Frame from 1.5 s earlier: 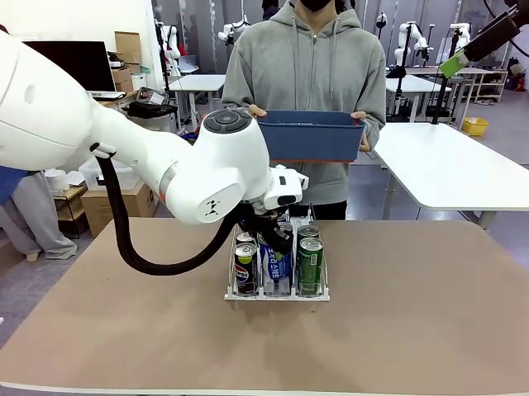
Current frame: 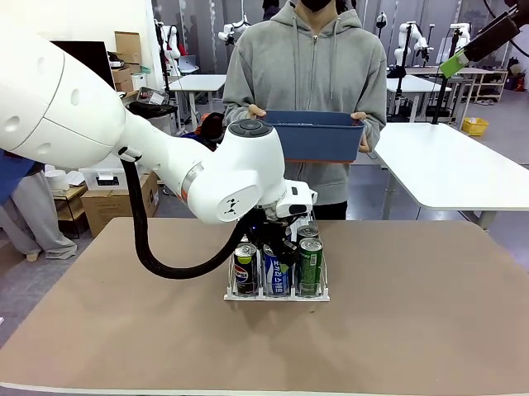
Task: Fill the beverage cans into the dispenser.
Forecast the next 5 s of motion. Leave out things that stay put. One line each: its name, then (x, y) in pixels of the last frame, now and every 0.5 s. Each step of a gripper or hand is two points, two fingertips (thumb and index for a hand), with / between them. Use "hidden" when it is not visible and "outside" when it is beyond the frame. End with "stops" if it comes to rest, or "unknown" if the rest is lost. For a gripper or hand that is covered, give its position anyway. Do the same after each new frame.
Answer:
blue plastic bin: (309, 137) (309, 137) (310, 138) (310, 139) (309, 138) (308, 137) (308, 137) (305, 137) (301, 137) (297, 137) (291, 136)
hand on the left: (265, 114)/(254, 132) (265, 114)/(254, 134) (265, 115)/(254, 135) (264, 116)/(255, 137) (265, 115)/(255, 142) (265, 114)/(255, 143) (272, 109)/(267, 126) (268, 101)/(265, 111) (253, 92)/(248, 104) (238, 84)/(231, 97) (227, 82)/(216, 95)
hand on the right: (351, 116)/(360, 143) (354, 117)/(361, 144) (356, 118)/(361, 144) (358, 120)/(361, 145) (352, 120)/(361, 145) (349, 118)/(360, 145) (349, 117)/(360, 144) (346, 117)/(357, 144) (342, 118)/(353, 144) (337, 118)/(348, 144) (331, 118)/(342, 143)
robot's left gripper: (285, 267)/(264, 253) (291, 254)/(261, 234) (291, 253)/(261, 234) (298, 254)/(268, 235) (252, 186)/(228, 172) (209, 111)/(192, 101) (176, 74)/(161, 65) stops

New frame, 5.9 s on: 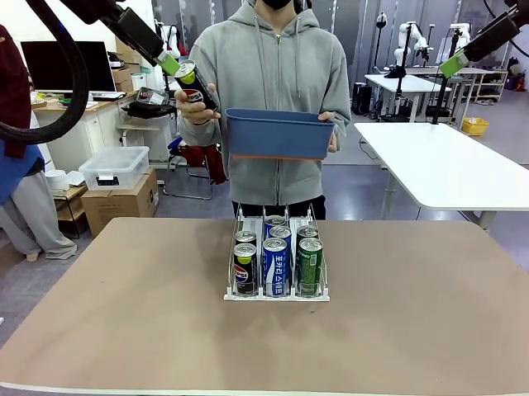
black Pepsi can: (196, 87) (204, 94) (206, 95) (207, 96) (205, 96) (203, 95) (202, 95) stops
blue plastic bin: (279, 134) (285, 135) (287, 136) (289, 137) stops
hand on the left: (212, 86)/(188, 99) (220, 92)/(197, 104) (221, 92)/(198, 106) (222, 93)/(199, 108) (221, 92)/(197, 108) (219, 91)/(195, 107) (218, 91)/(194, 106) (216, 90)/(193, 106) stops
hand on the right: (319, 117)/(330, 143) (324, 116)/(336, 142) (327, 117)/(338, 143) (329, 118)/(340, 145) (331, 120)/(341, 146) stops
robot's left gripper: (175, 71)/(159, 62) (174, 71)/(158, 56) (189, 78)/(170, 60) (198, 87)/(179, 69) (207, 92)/(188, 75) (210, 96)/(191, 79) (210, 98)/(191, 81) (204, 96)/(198, 91) (201, 95)/(196, 91) (203, 98)/(190, 88) (203, 98)/(191, 88)

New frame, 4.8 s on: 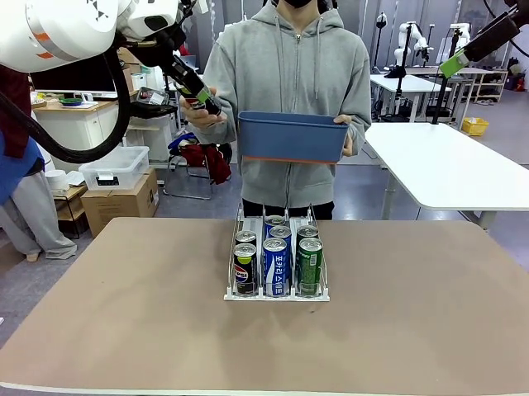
black Pepsi can: (198, 94) (198, 95) (198, 96) (198, 98) (198, 99) (198, 102) (207, 127) (210, 146) (210, 161) (212, 179) (216, 205)
hand on the left: (213, 89)/(192, 106) (213, 90)/(192, 107) (222, 96)/(204, 117) (245, 111)/(234, 140) (250, 116)/(242, 147) (250, 109)/(245, 144) (250, 113)/(244, 146) stops
hand on the right: (334, 120)/(344, 147) (334, 120)/(344, 147) (336, 119)/(346, 146) (339, 114)/(348, 143) (341, 116)/(349, 145) (345, 113)/(352, 141) (343, 115)/(350, 143) stops
robot's left gripper: (203, 98)/(190, 87) (203, 98)/(191, 88) (203, 99)/(191, 88) (204, 99)/(191, 89) (204, 99)/(191, 89) (204, 99)/(191, 89) (212, 126)/(196, 118) (221, 158)/(203, 149) (222, 167)/(204, 158) (222, 178)/(203, 168) (228, 209)/(208, 195)

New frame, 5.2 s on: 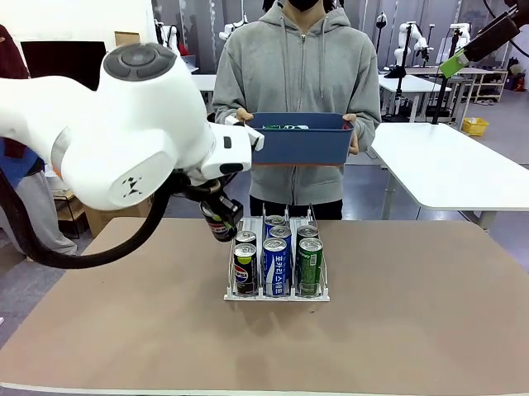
black Pepsi can: (217, 215) (222, 227) (222, 226) (226, 252) (238, 268) (237, 269) (236, 265) (236, 261) (239, 261) (242, 261) (245, 263)
black Pepsi can: (246, 269) (246, 269) (246, 269) (246, 269) (246, 269) (246, 269) (247, 265) (249, 261) (249, 259) stops
robot's left gripper: (230, 223)/(211, 208) (233, 233)/(213, 218) (232, 232)/(213, 217) (237, 256)/(218, 241) (248, 273)/(230, 257) (247, 274)/(229, 258) (243, 275)/(227, 261) (246, 264)/(229, 252) (252, 253)/(235, 243) (256, 261)/(240, 251) (256, 262)/(235, 249)

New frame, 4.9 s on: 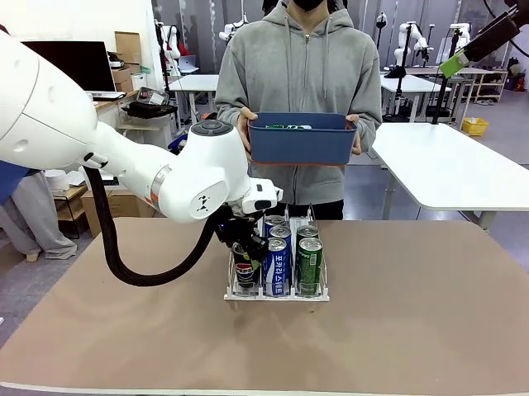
green soda can: (288, 135) (288, 135) (288, 135) (289, 135) (289, 135) (289, 134) (289, 134) (288, 134) (292, 133) (310, 108) (373, 62)
blue plastic bin: (302, 139) (303, 139) (303, 139) (303, 138) (303, 138) (303, 138) (303, 138) (301, 137) (301, 140) (289, 144) (275, 132)
hand on the left: (257, 116)/(250, 148) (257, 116)/(250, 148) (257, 116)/(250, 148) (257, 116)/(251, 148) (258, 116)/(251, 148) (259, 116)/(251, 148) (259, 116)/(251, 148) (258, 120)/(249, 150) (260, 120)/(250, 149) (248, 123)/(238, 152) (233, 113)/(225, 145)
hand on the right: (346, 118)/(353, 145) (346, 118)/(353, 145) (345, 118)/(353, 145) (346, 118)/(353, 145) (346, 117)/(354, 144) (346, 117)/(354, 144) (346, 117)/(354, 144) (346, 115)/(360, 126) (296, 115)/(298, 127) (311, 100)/(308, 118) (365, 71)/(364, 79)
robot's left gripper: (256, 264)/(236, 251) (258, 252)/(232, 237) (258, 250)/(229, 234) (259, 250)/(230, 235) (247, 231)/(219, 215) (217, 170)/(191, 157) (192, 106)/(173, 101) (167, 80)/(151, 77) (156, 86)/(140, 82) (158, 84)/(143, 80) (160, 64)/(144, 63)

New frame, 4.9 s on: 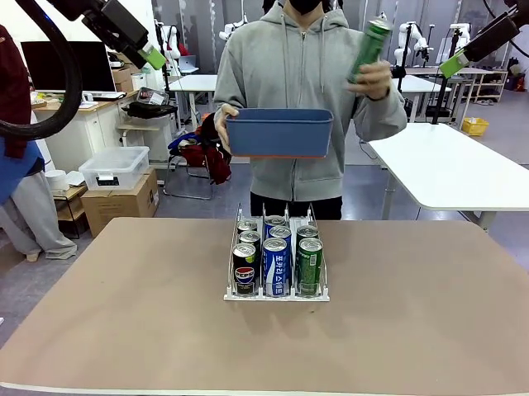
green soda can: (369, 53) (383, 90) (377, 95) (383, 97) (389, 105) (391, 108) (394, 107) stops
blue plastic bin: (279, 133) (260, 132) (250, 138) (258, 134) (274, 135) (280, 136) (282, 138) (285, 138) stops
hand on the left: (237, 113)/(229, 146) (219, 115)/(210, 145) (209, 120)/(199, 152) (215, 117)/(207, 148) (232, 117)/(224, 149) (237, 119)/(229, 150) (240, 120)/(231, 151) stops
hand on the right: (364, 66)/(360, 68) (365, 85)/(371, 110) (359, 90)/(366, 115) (365, 91)/(372, 116) (372, 98)/(376, 125) (373, 101)/(378, 128) (376, 101)/(380, 127) stops
robot's right gripper: (459, 58)/(445, 71) (459, 58)/(445, 71) (459, 58)/(445, 71) (459, 58)/(445, 71) (459, 58)/(445, 71) (459, 58)/(445, 71) (459, 58)/(445, 71) (459, 58)/(445, 71) (456, 61)/(442, 73) (439, 74)/(425, 83) (432, 84)/(418, 92)

